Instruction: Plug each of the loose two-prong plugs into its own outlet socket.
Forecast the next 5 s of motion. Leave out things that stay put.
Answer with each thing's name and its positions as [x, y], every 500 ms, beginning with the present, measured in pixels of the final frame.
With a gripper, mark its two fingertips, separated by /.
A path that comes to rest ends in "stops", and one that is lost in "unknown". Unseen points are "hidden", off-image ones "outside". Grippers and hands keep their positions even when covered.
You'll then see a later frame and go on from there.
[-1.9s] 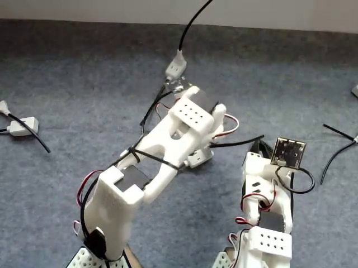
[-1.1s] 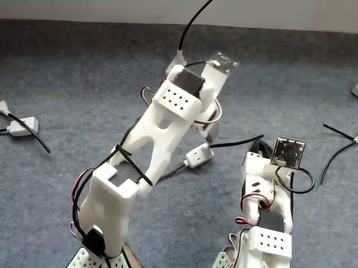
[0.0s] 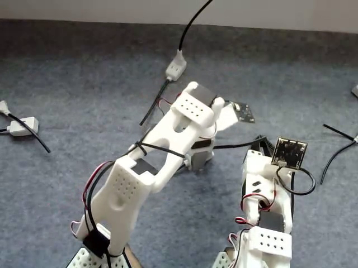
white socket block with angled plug attached: [200, 157] [202, 156] hidden hidden [189, 55] [204, 72] [207, 80] stops
left gripper: [189, 148]/[197, 170] [196, 151]/[202, 171] [197, 126]/[204, 142] [186, 82]/[196, 95] [180, 52]/[191, 63] [170, 49]/[186, 62] [69, 47]/[88, 60] [3, 84]/[11, 99] [0, 109]/[1, 126] [4, 109]/[4, 125] [8, 107]/[6, 120]
right gripper: [262, 135]/[259, 135] [262, 135]/[259, 135] [262, 135]/[258, 135] [262, 135]/[258, 135] [262, 135]/[258, 135] [262, 135]/[258, 135] [260, 135]/[257, 135] [260, 135]/[256, 135] [259, 134]/[256, 134] [256, 134]/[254, 134] [255, 134]/[252, 134]

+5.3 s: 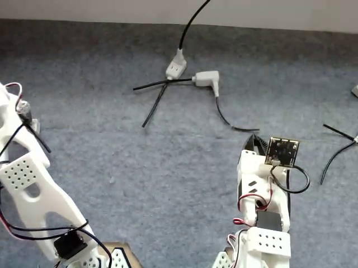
white two-prong plug: [6, 108] [49, 101] [92, 93] [122, 97] [105, 128] [100, 127] stops
white socket block with empty slots: [25, 128] [25, 127] [24, 127] [24, 127] [24, 127] hidden [24, 127] [25, 126] [24, 110] [31, 99] [99, 139]
left gripper: [8, 106]/[8, 116] [48, 100]/[52, 107] [89, 94]/[96, 98] [112, 103]/[122, 106] [64, 138]/[79, 143] [27, 123]/[44, 131] [21, 117]/[27, 135] [24, 117]/[21, 135] [25, 103]/[19, 119] [35, 94]/[28, 108] [98, 135]/[102, 148]

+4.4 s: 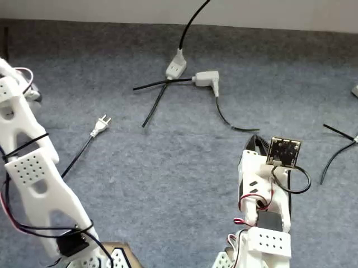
white socket block with empty slots: [22, 93] [90, 133] [158, 173] [168, 184] stops
left gripper: [26, 88]/[18, 103] [89, 129]/[92, 142] [153, 170]/[166, 182] [135, 151]/[159, 162] [82, 140]/[109, 144] [75, 149]/[103, 143] stops
right gripper: [257, 134]/[254, 134] [257, 134]/[254, 134] [257, 134]/[254, 134] [242, 141]/[239, 142] [194, 166]/[190, 168] [167, 184]/[163, 187] [176, 177]/[166, 185] [179, 178]/[168, 189] [177, 177]/[164, 191] [174, 176]/[161, 194] [173, 176]/[162, 193]

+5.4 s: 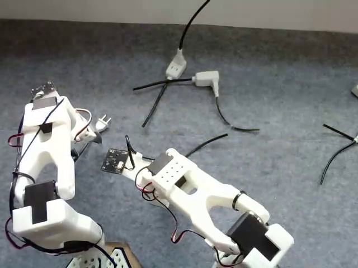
white socket block with empty slots: [166, 183] [170, 160] [171, 146] [169, 143] [168, 141] stops
left gripper: [75, 150]/[102, 143] [75, 150]/[102, 143] [75, 150]/[102, 143] [75, 150]/[102, 143] [75, 150]/[102, 143] [75, 150]/[102, 143] [74, 143]/[101, 138] [76, 133]/[100, 133] [80, 121]/[100, 129] [84, 118]/[100, 134] [96, 122]/[111, 139]
right gripper: [173, 176]/[164, 192] [176, 152]/[170, 167] [175, 138]/[171, 155] [178, 138]/[173, 157] [195, 133]/[188, 149] [212, 128]/[204, 141] [240, 144]/[228, 150] [247, 150]/[233, 155] [246, 153]/[233, 158] stops

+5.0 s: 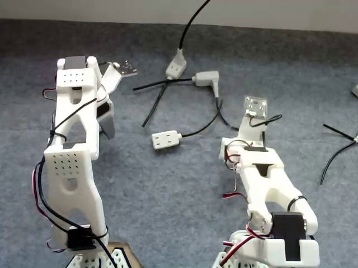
white two-prong plug: [100, 127] [100, 127] [100, 127] [100, 127] hidden hidden hidden hidden [189, 149] [192, 153] [194, 155]
left gripper: [96, 122]/[111, 139] [94, 122]/[108, 138] [97, 128]/[107, 140] [98, 128]/[106, 136] [92, 109]/[101, 115] [85, 85]/[93, 90] [118, 111]/[126, 117] [150, 138]/[158, 143] [176, 141]/[187, 146] [190, 146]/[201, 152] [192, 149]/[202, 155]
right gripper: [246, 154]/[233, 159] [246, 154]/[233, 159] [246, 154]/[233, 159] [246, 154]/[233, 159] [246, 154]/[233, 159] [246, 154]/[233, 159] [246, 154]/[233, 159] [246, 154]/[233, 159] [249, 149]/[236, 154] [258, 126]/[245, 129] [237, 125]/[224, 130]

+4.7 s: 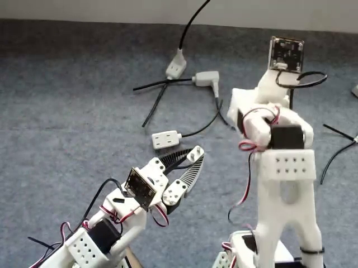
right gripper: [263, 112]/[249, 114] [219, 134]/[207, 140] [192, 149]/[183, 155] [195, 145]/[186, 151] [215, 129]/[208, 135] [218, 126]/[212, 131] [207, 137]/[201, 142] [220, 133]/[215, 138] [217, 134]/[211, 139] [206, 140]/[200, 145] [215, 140]/[210, 144]

